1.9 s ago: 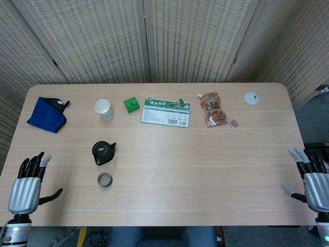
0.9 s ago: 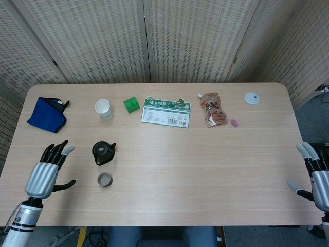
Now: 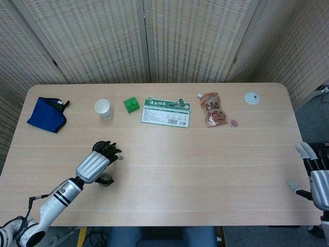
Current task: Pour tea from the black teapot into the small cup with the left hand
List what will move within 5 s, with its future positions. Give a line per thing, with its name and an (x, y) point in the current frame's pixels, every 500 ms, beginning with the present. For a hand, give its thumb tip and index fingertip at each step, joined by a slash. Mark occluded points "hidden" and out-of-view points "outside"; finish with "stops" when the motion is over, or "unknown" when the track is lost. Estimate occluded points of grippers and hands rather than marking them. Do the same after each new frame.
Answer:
black teapot: (103, 153) (103, 153) (103, 153) (96, 153) (93, 153) stops
left robot hand: (114, 181)/(123, 158) (113, 174)/(120, 153) (113, 174)/(115, 152) (103, 175)/(103, 157) (96, 175)/(93, 157) (94, 176)/(88, 157) (97, 177)/(91, 158) (97, 178)/(91, 160) (96, 178)/(90, 161) (95, 180)/(89, 162) (96, 181)/(88, 164)
right robot hand: (287, 180)/(296, 145) (289, 181)/(299, 146) (290, 181)/(299, 146) (288, 181)/(297, 146) (289, 180)/(298, 145) (291, 177)/(300, 140) (293, 175)/(303, 138) stops

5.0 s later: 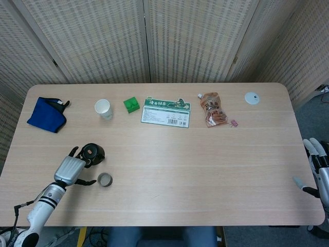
black teapot: (93, 155) (92, 156) (91, 159) (88, 162) (82, 160) (80, 160) (83, 163) (86, 167) (87, 170) stops
left robot hand: (96, 181)/(88, 164) (98, 181)/(86, 169) (101, 174)/(86, 165) (99, 166)/(84, 163) (94, 159)/(79, 159) (91, 158)/(75, 157) (93, 161)/(78, 161) (96, 166)/(82, 166) (96, 169)/(84, 169) stops
right robot hand: (293, 178)/(303, 140) (293, 178)/(303, 140) (295, 176)/(305, 139) (296, 176)/(308, 139) (298, 174)/(312, 137) (302, 170)/(317, 133) (305, 170)/(322, 133) (304, 172)/(320, 135) (303, 173)/(320, 136) stops

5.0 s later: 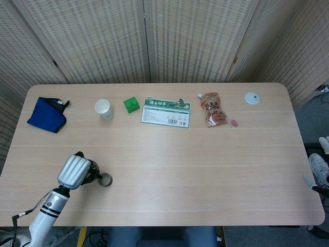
black teapot: (87, 171) (86, 170) (87, 170) (87, 170) (86, 169) (85, 167) (84, 166) (83, 166) (83, 166) (83, 167) (87, 168)

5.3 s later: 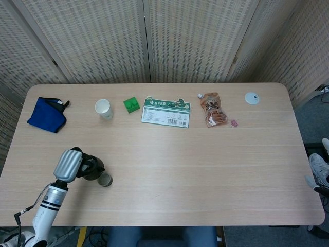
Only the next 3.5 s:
black teapot: (91, 168) (91, 162) (90, 158) stops
left robot hand: (96, 161)/(85, 167) (94, 152)/(80, 158) (94, 148)/(80, 154) (98, 149)/(83, 153) (100, 151)/(85, 154) (97, 160)/(87, 156) (91, 167)/(88, 149) (82, 169)/(80, 152)
right robot hand: (305, 175)/(323, 139) (307, 175)/(324, 139) (307, 175)/(325, 139) (307, 175)/(325, 139) (307, 176)/(325, 140) (307, 176)/(325, 140) (306, 176)/(324, 140) (294, 179)/(304, 147)

